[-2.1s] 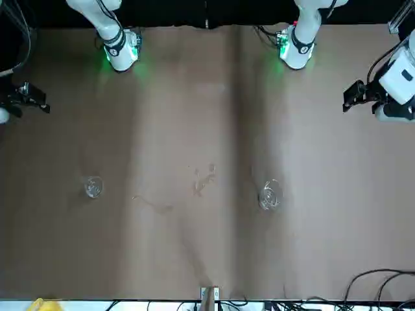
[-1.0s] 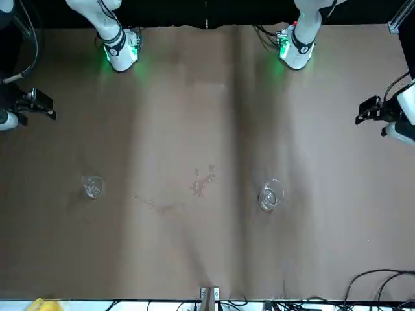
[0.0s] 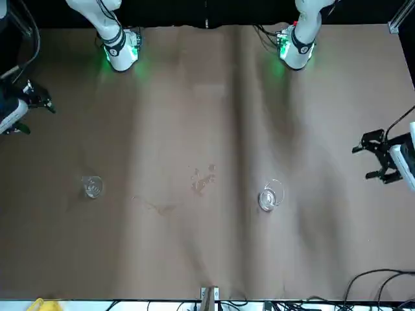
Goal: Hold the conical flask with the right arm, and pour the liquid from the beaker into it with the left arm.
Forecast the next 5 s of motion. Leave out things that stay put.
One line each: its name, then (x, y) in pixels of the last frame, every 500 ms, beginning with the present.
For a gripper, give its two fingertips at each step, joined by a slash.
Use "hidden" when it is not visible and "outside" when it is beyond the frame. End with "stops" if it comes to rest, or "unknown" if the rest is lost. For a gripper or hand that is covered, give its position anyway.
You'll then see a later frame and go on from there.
clear conical flask: (93, 187) (93, 187) (93, 187) (93, 187) (93, 187) (93, 187) (93, 187) (93, 187) (95, 185) (97, 184) (103, 184)
left gripper: (55, 112)/(30, 132) (54, 119)/(38, 147) (56, 135)/(49, 165) (64, 148)/(59, 178) (74, 159)/(69, 187) (81, 162)/(76, 187) (84, 164)/(81, 186) (87, 166)/(84, 185) (89, 168)/(87, 184) (91, 170)/(89, 183) (97, 171)/(96, 183)
right gripper: (352, 151)/(366, 177) (339, 171)/(348, 200) (319, 186)/(327, 215) (301, 190)/(307, 217) (284, 188)/(289, 214) (276, 186)/(279, 211) (271, 185)/(274, 210) (267, 185)/(269, 210) (265, 186)/(267, 211) (264, 188)/(265, 213) (263, 190)/(265, 217)

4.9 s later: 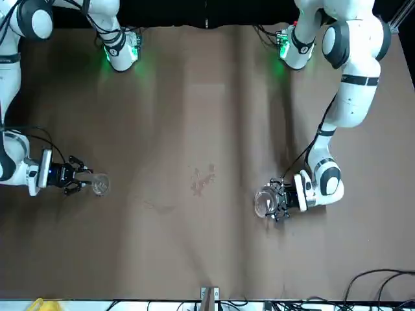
clear conical flask: (99, 183) (115, 184) (138, 189) (165, 187) (182, 186) (198, 186) (208, 186) (214, 185) (216, 185) stops
clear glass beaker: (266, 201) (266, 204) (252, 201) (241, 195) (238, 191) (237, 187) (237, 185) (237, 184) (237, 183) (235, 182) (234, 179)
left gripper: (93, 171)/(92, 183) (109, 172)/(107, 184) (134, 174)/(132, 187) (164, 174)/(163, 186) (184, 175)/(181, 187) (201, 176)/(198, 188) (214, 176)/(210, 188) (220, 176)/(215, 188) (222, 176)/(218, 187) stops
right gripper: (263, 190)/(265, 215) (262, 192)/(264, 221) (250, 188)/(252, 218) (241, 182)/(243, 213) (238, 178)/(239, 209) (236, 174)/(237, 205) (236, 172)/(237, 203) (237, 171)/(237, 202) (237, 170)/(238, 202) (237, 169)/(237, 200) (236, 167)/(236, 198)

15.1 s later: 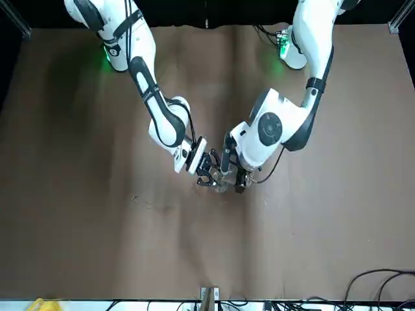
clear conical flask: (219, 181) (219, 181) (213, 190) (201, 197) (187, 203) (173, 208) (165, 190) (146, 181) (117, 174) (98, 176) (93, 176)
clear glass beaker: (233, 174) (237, 172) (255, 180) (269, 186) (281, 192) (292, 197) (290, 198) (290, 198) (294, 200) (308, 202) (312, 202)
left gripper: (225, 174)/(221, 186) (225, 174)/(221, 186) (222, 184)/(214, 194) (209, 192)/(201, 202) (193, 199)/(185, 210) (178, 204)/(171, 215) (171, 182)/(165, 193) (150, 169)/(145, 181) (115, 161)/(112, 173) (93, 164)/(90, 176) (88, 166)/(86, 177)
right gripper: (235, 159)/(235, 188) (237, 158)/(234, 189) (256, 164)/(254, 199) (270, 170)/(268, 205) (281, 176)/(279, 209) (291, 182)/(290, 212) (288, 183)/(288, 211) (287, 184)/(289, 211) (290, 186)/(294, 213) (306, 187)/(309, 214) (315, 185)/(317, 214)

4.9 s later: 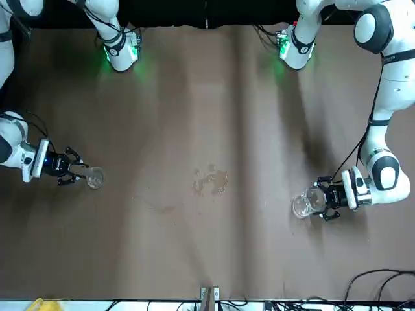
clear glass beaker: (309, 202) (321, 200) (323, 198) stops
left gripper: (88, 166)/(86, 178) (88, 165)/(86, 177) (79, 163)/(74, 181) (70, 161)/(62, 186) (65, 167)/(59, 194) (71, 170)/(65, 195) (74, 170)/(64, 192) (72, 147)/(55, 162) (70, 125)/(47, 132) (69, 106)/(41, 108) (71, 105)/(44, 105)
right gripper: (313, 185)/(314, 214) (322, 185)/(325, 213) (324, 183)/(328, 211) (326, 181)/(329, 208) (324, 180)/(327, 207) (327, 179)/(330, 206) (328, 178)/(335, 204) (335, 174)/(346, 199) (341, 170)/(356, 193) (346, 163)/(365, 182) (346, 140)/(370, 147)

